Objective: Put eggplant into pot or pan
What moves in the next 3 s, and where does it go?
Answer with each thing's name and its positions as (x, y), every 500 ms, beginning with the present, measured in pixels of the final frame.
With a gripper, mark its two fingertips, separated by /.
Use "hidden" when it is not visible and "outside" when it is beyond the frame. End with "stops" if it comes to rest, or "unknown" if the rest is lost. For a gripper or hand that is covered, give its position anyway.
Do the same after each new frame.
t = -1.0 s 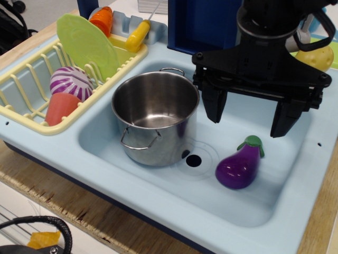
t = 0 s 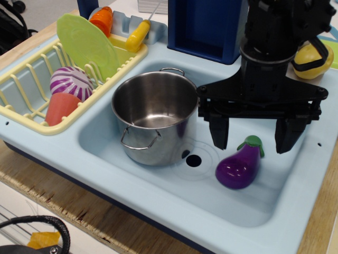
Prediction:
purple toy eggplant: (241, 165) (241, 165) (237, 164) (239, 159) (243, 151) (231, 102) (180, 65)
black robot gripper: (222, 149)/(280, 152) (215, 162)/(268, 164) (210, 177)/(260, 179) (212, 173)/(261, 175) (216, 165)/(266, 168) (201, 120)/(257, 121) (153, 84)/(203, 80)

